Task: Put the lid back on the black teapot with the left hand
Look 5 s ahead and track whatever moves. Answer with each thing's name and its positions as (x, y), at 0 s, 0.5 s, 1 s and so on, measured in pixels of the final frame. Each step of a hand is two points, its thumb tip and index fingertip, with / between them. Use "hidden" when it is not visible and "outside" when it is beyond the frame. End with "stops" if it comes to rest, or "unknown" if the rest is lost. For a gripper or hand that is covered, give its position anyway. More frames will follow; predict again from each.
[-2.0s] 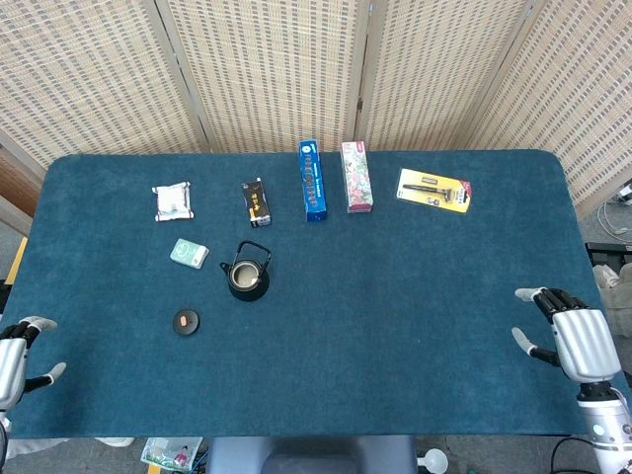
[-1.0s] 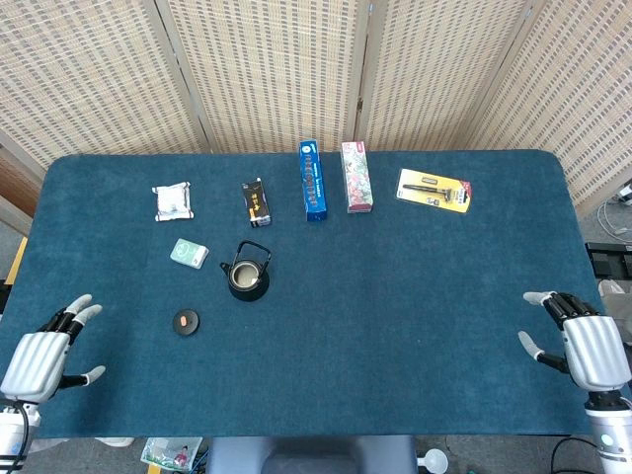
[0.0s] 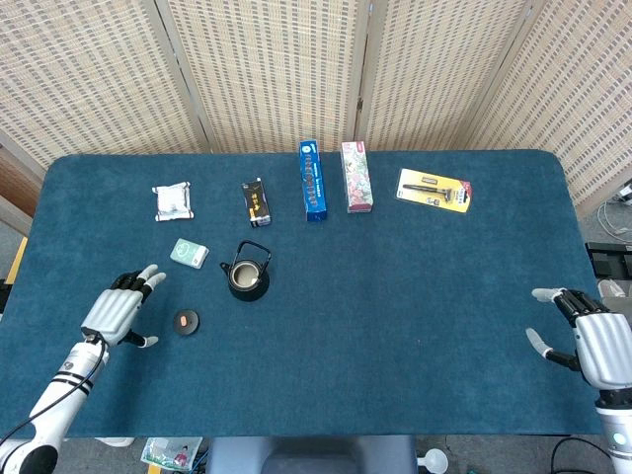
left hand: (157, 339)/(165, 275) (157, 339)/(164, 279) (166, 341)/(175, 292) (172, 339)/(179, 299) (178, 340)/(185, 301) (182, 340)/(188, 303) (185, 341)/(190, 305) (185, 338)/(189, 304) (187, 338)/(188, 307) (184, 337)/(185, 307) (178, 331)/(180, 300)

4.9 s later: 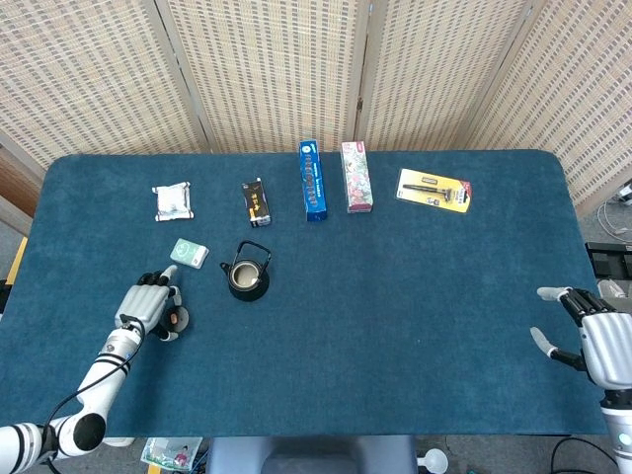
black teapot lid: (176, 319) (181, 297) (207, 288) (225, 280) (236, 276) (242, 274) stops
left hand: (177, 335)/(179, 304) (181, 315)/(184, 282) (205, 305)/(210, 273) (223, 297)/(229, 266) (234, 292)/(238, 262) (239, 289)/(244, 260) (243, 288)/(247, 260) (241, 287)/(246, 257) (236, 289)/(243, 254) (198, 304)/(205, 264) (155, 334)/(161, 291)
right hand: (531, 329)/(537, 291) (533, 330)/(539, 292) (542, 331)/(550, 293) (548, 330)/(557, 293) (551, 329)/(561, 292) (554, 328)/(564, 291) (556, 328)/(566, 290) (554, 328)/(564, 290) (555, 328)/(565, 290) (551, 328)/(561, 290) (545, 328)/(553, 291)

